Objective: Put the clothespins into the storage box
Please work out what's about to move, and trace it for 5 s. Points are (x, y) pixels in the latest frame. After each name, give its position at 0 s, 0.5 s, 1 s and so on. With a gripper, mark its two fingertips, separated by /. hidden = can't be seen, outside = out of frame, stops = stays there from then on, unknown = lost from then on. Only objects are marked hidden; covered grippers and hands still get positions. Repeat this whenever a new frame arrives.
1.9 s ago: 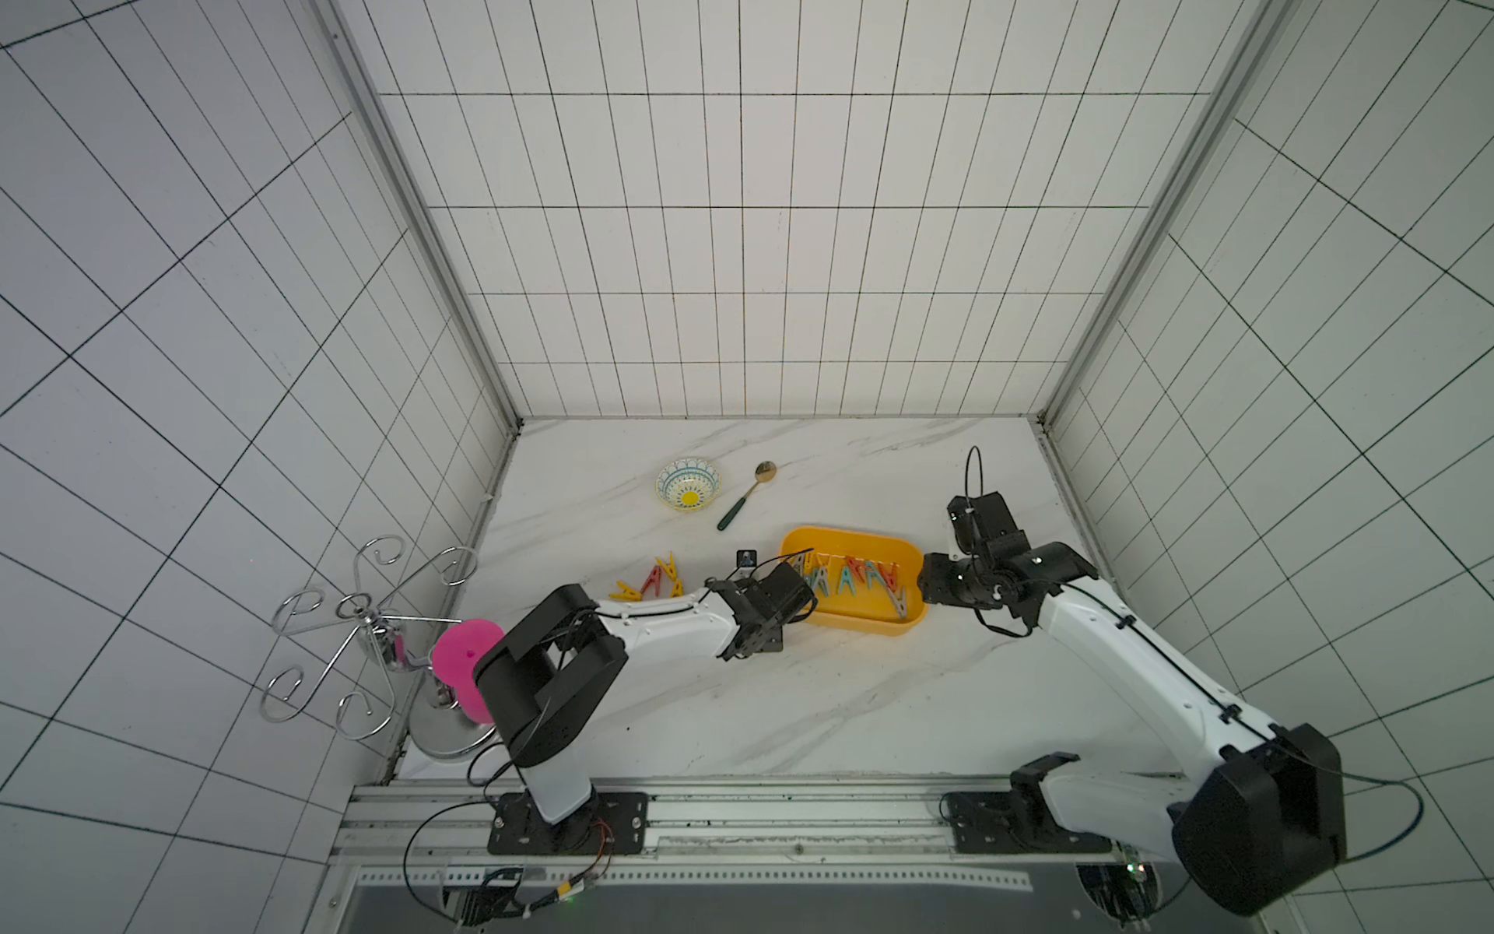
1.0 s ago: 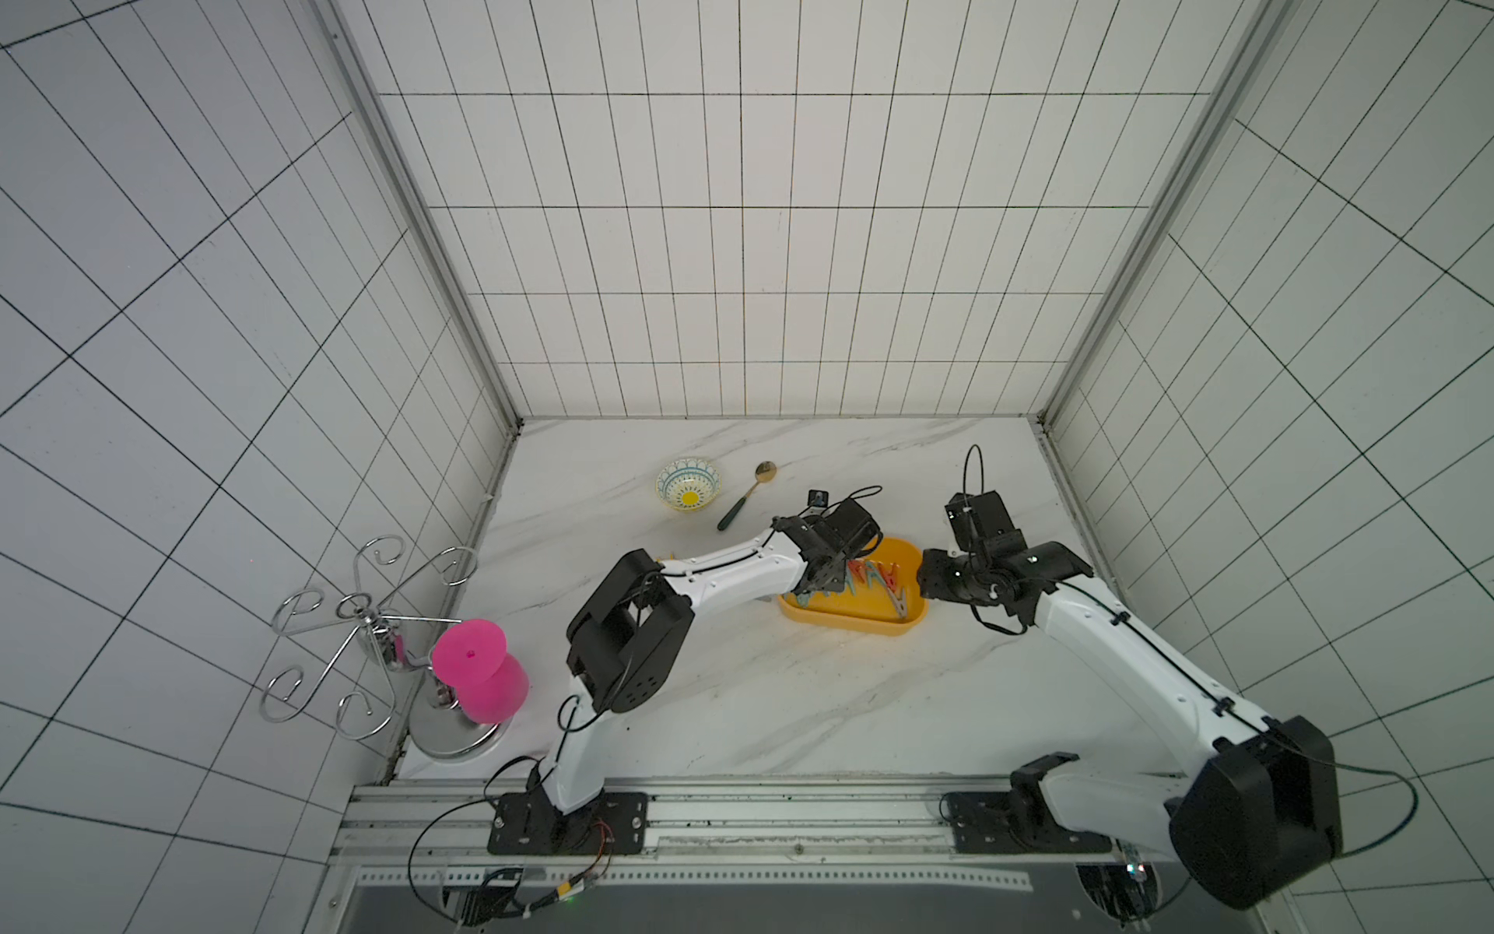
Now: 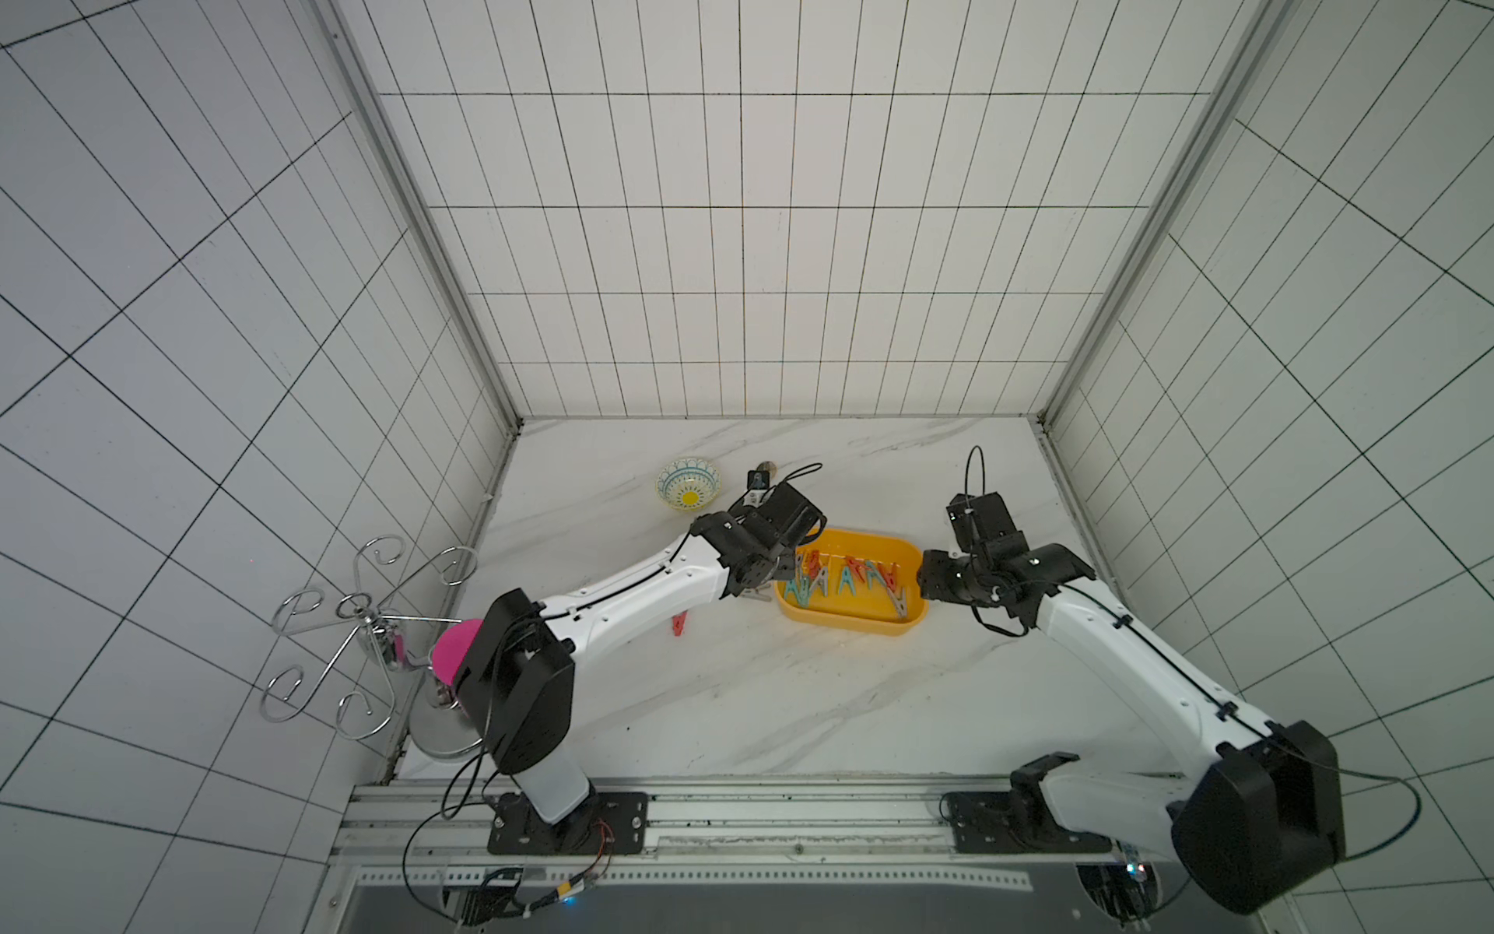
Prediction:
robot's left gripper: (748, 551)/(775, 551) (728, 584)/(755, 581) (736, 588)/(762, 585) (743, 599)/(767, 597) (725, 612)/(753, 610) (730, 613)/(752, 612) (740, 604)/(745, 603) (741, 592)/(741, 592) (815, 556)/(815, 556) (812, 584)/(824, 586) (764, 547)/(787, 547)

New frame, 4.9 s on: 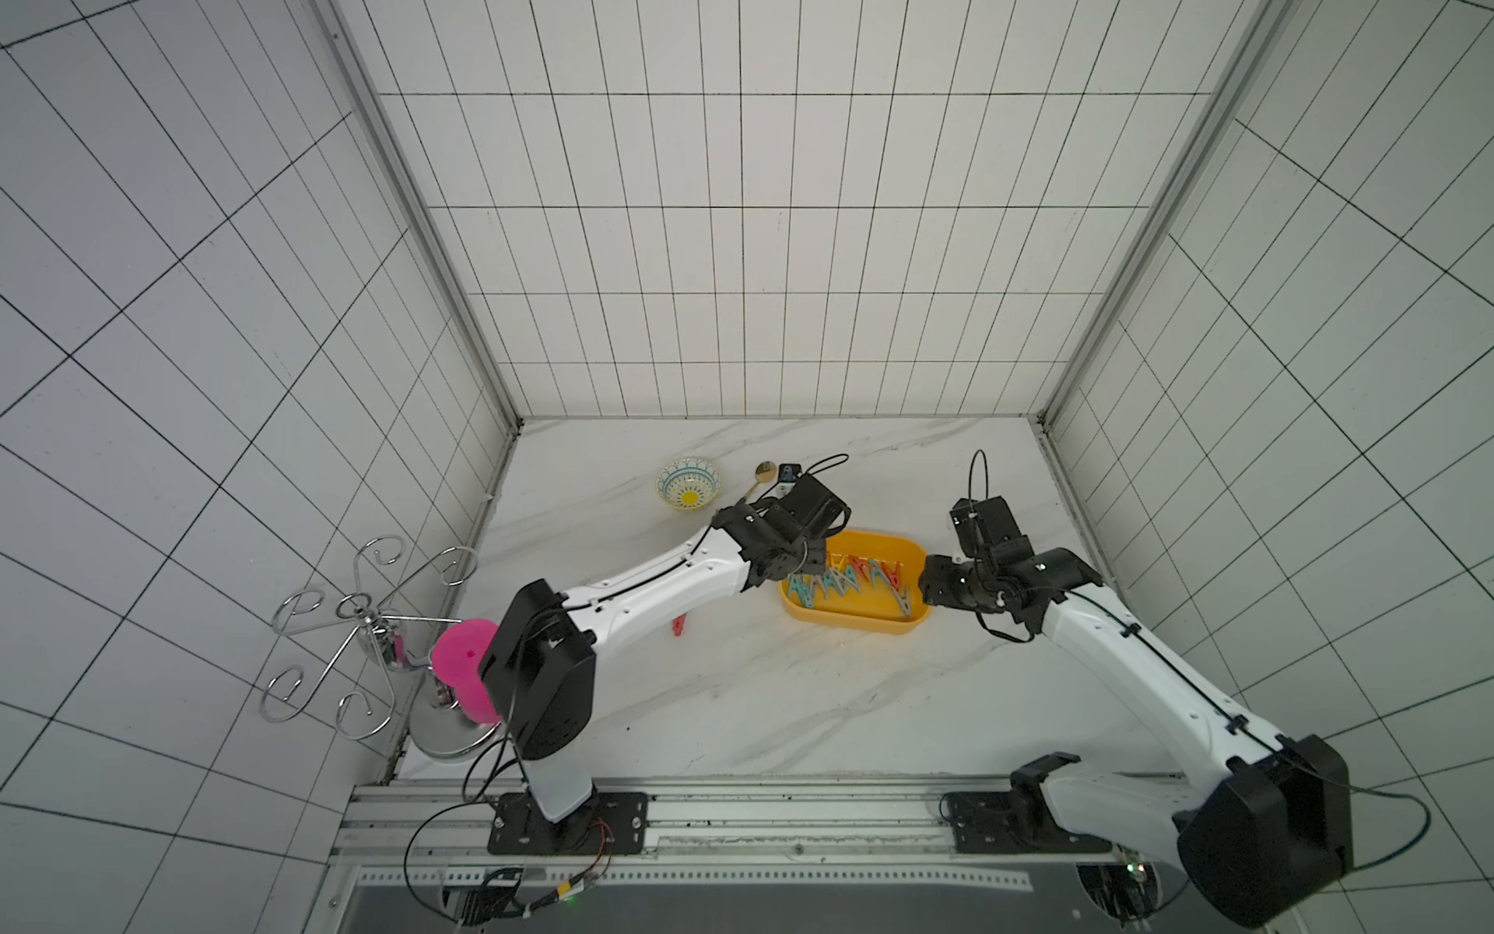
red clothespin: (679, 621) hidden hidden hidden hidden hidden hidden hidden hidden (838, 600) (837, 600)
robot's left gripper: (786, 547)/(808, 547) (689, 615)/(716, 613) (669, 630)/(692, 625) (670, 632)/(689, 628) (678, 624)/(690, 623) (696, 631)/(704, 631) (807, 580)/(815, 581) (846, 584)/(854, 585) (838, 576)/(856, 579) (753, 569)/(778, 569) (632, 627)/(656, 615)

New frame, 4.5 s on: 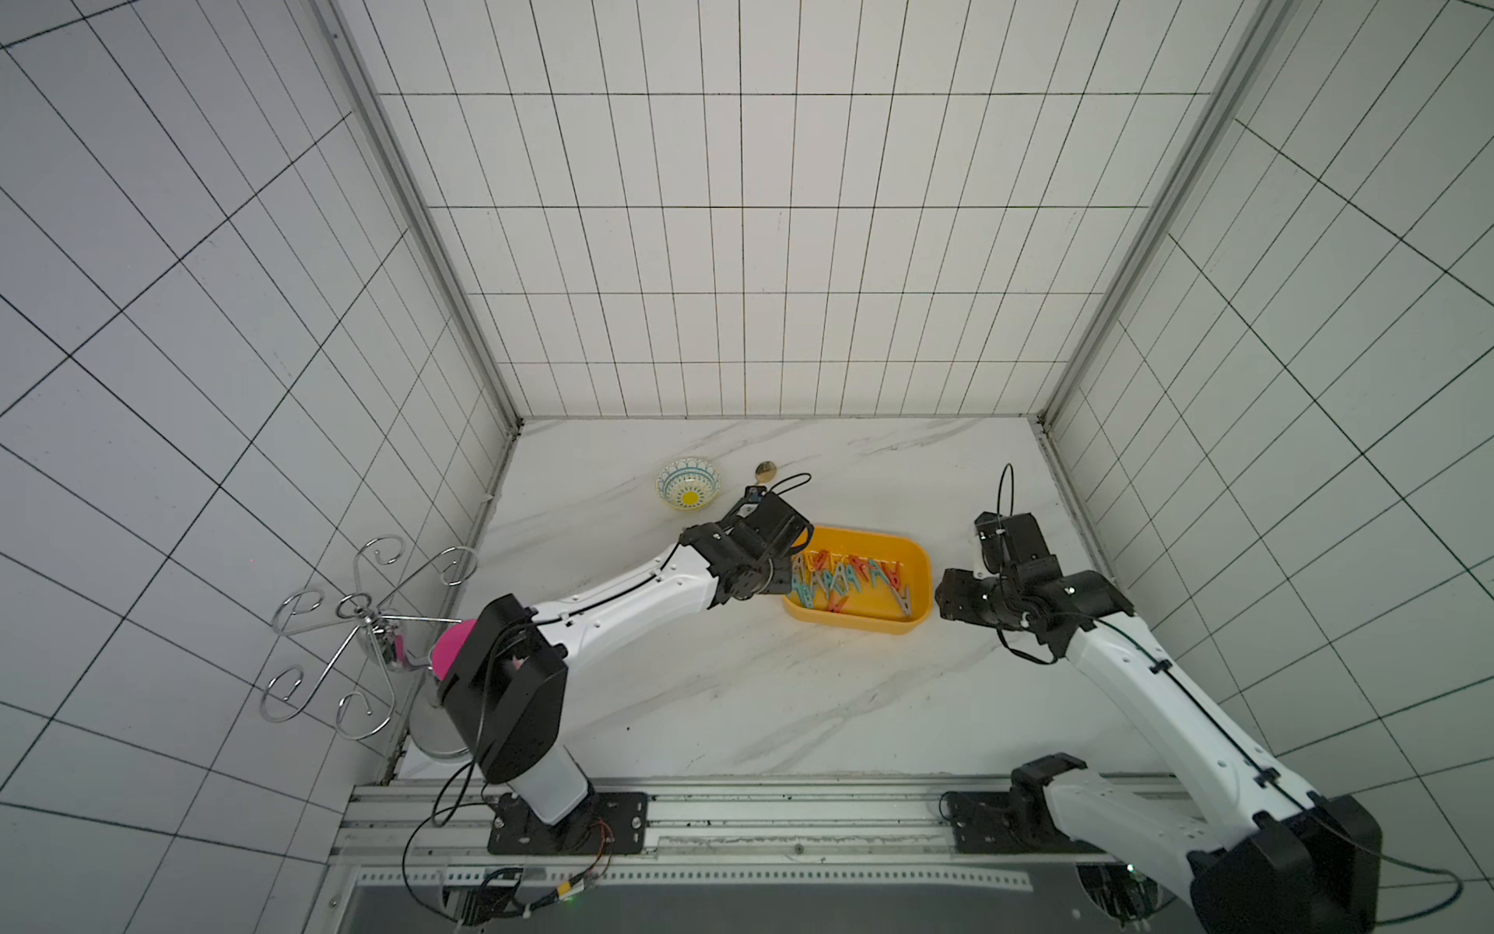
robot's left gripper: (752, 569)/(777, 569) (632, 627)/(656, 615) (615, 638)/(631, 628) (619, 640)/(629, 633) (628, 637)/(629, 636) (703, 570)/(705, 569) (837, 566)/(839, 566) (847, 579)/(858, 580) (771, 549)/(792, 548) (677, 597)/(695, 592) (678, 602)/(693, 598)

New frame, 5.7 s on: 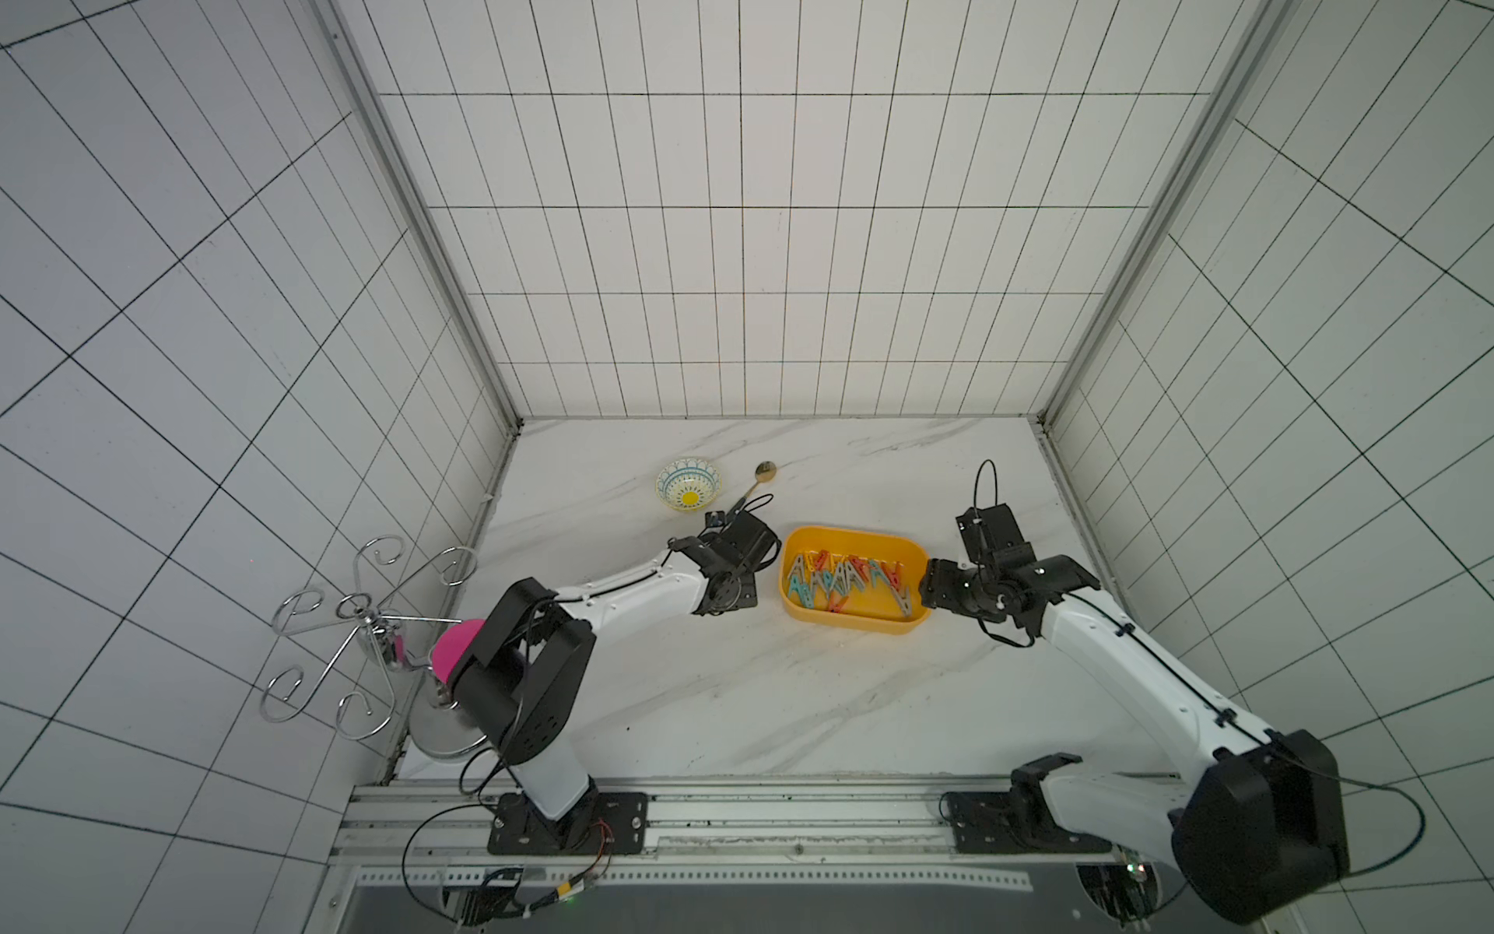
orange storage box: (857, 577) (857, 579) (827, 601) (816, 607) (817, 607) (815, 607) (794, 598) stops
red clothespin: (836, 600) hidden (801, 633) (799, 633) (798, 633) (798, 633) (782, 626) (766, 630) stops
yellow clothespin: hidden hidden hidden hidden hidden (843, 614) (826, 602) (808, 614) stops
robot's left gripper: (725, 592)/(726, 592) (806, 571)/(806, 571) (810, 590)/(811, 590) (837, 599)/(838, 599) (852, 612)/(861, 615) (801, 570)/(823, 572) (696, 582)/(717, 578) (694, 571)/(715, 565) (667, 568)/(689, 560) (663, 584)/(683, 578) (670, 578)/(682, 575)
robot's right gripper: (922, 586)/(962, 596) (923, 599)/(937, 602) (898, 611)/(905, 612) (909, 589)/(938, 595) (938, 595)/(970, 605) (937, 597)/(971, 607) (929, 598)/(962, 608) stops

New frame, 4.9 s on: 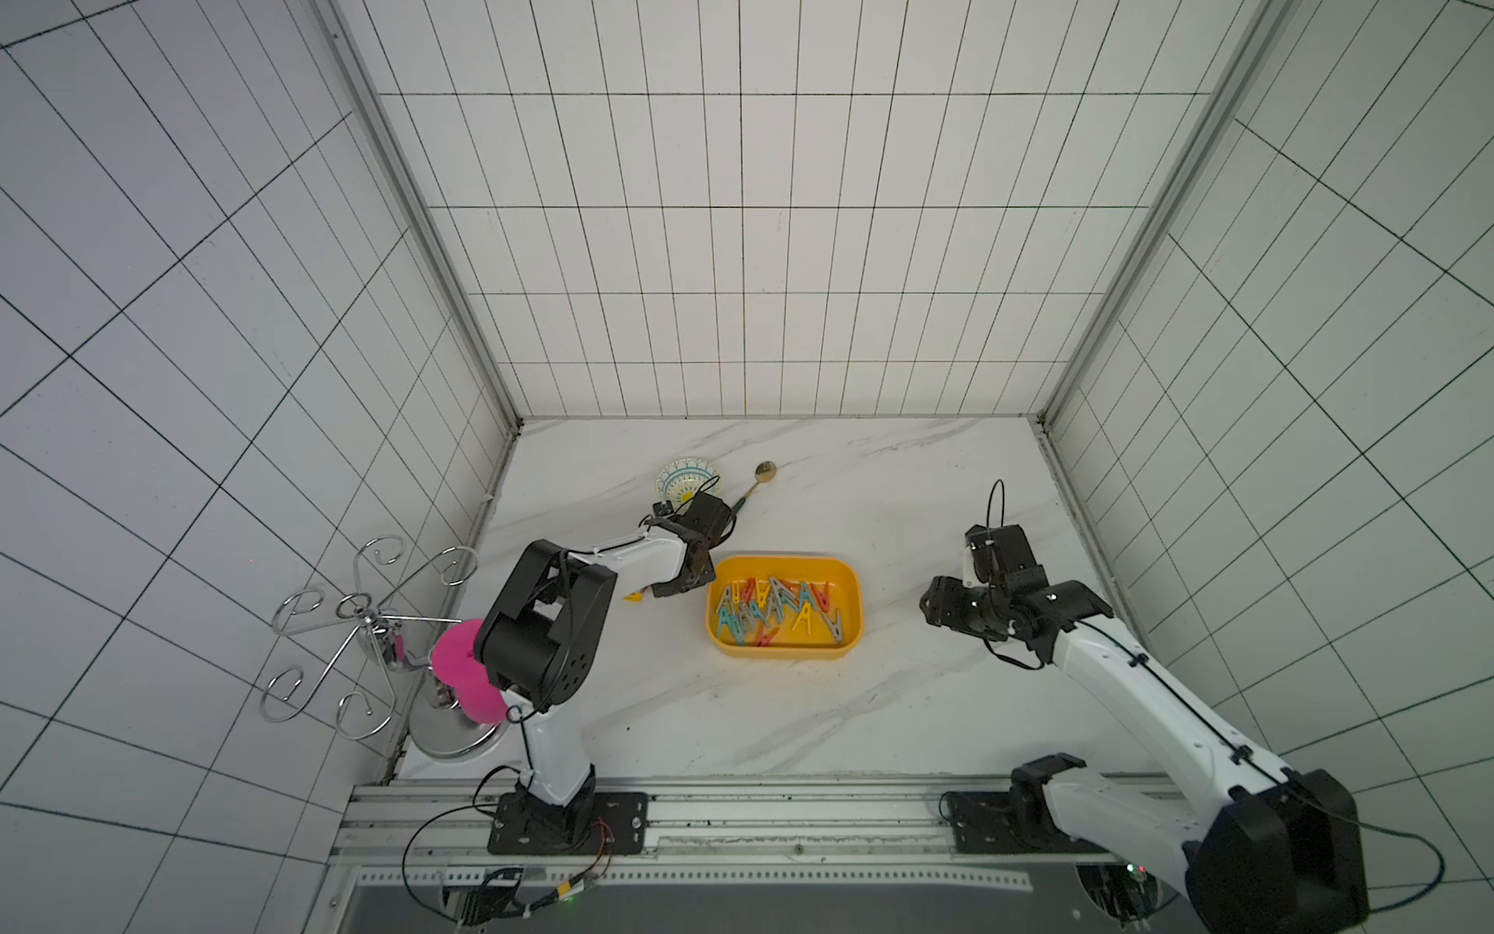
robot's left gripper: (669, 580)/(683, 575) (674, 576)/(677, 575) (666, 559)/(681, 554) (665, 540)/(692, 534) (653, 512)/(680, 505) (621, 484)/(645, 474) (585, 477)/(607, 464) (557, 483)/(576, 469) stops
robot's right gripper: (921, 603)/(954, 612) (922, 606)/(955, 615) (919, 605)/(952, 615) (911, 608)/(945, 616) (898, 598)/(931, 604) (873, 604)/(906, 606) (830, 621)/(862, 616) (816, 619)/(848, 611) (833, 613)/(866, 604) stops

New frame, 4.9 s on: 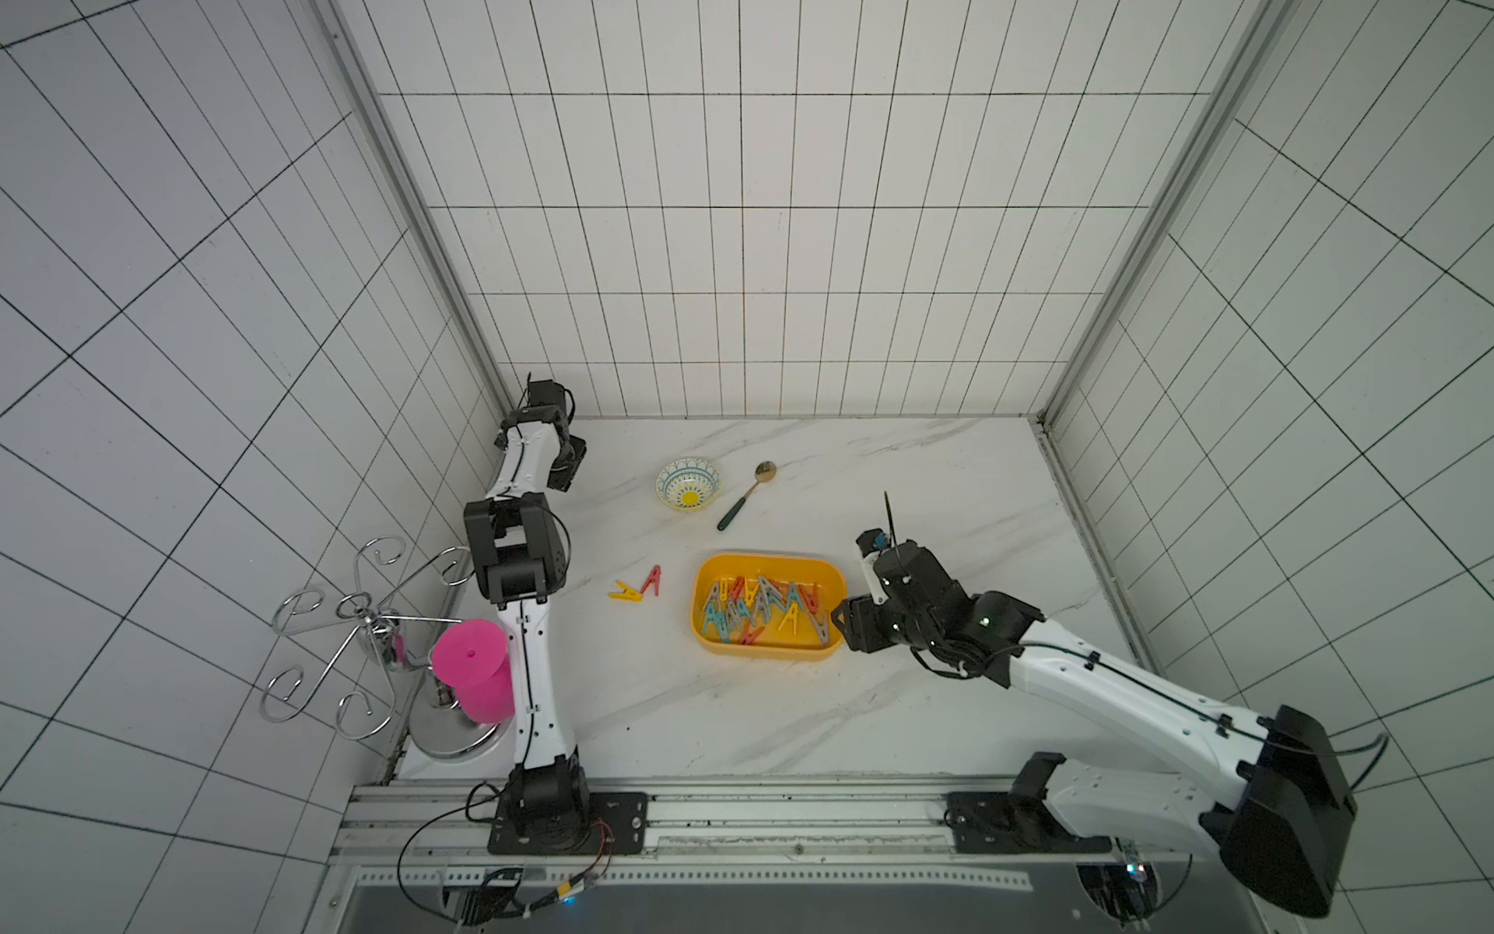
robot's left gripper: (562, 485)/(572, 465) (563, 484)/(570, 463) (561, 479)/(568, 462) (553, 483)/(561, 468) (559, 484)/(566, 468) (562, 482)/(568, 465) (565, 476)/(568, 464) (567, 464)/(570, 454) stops

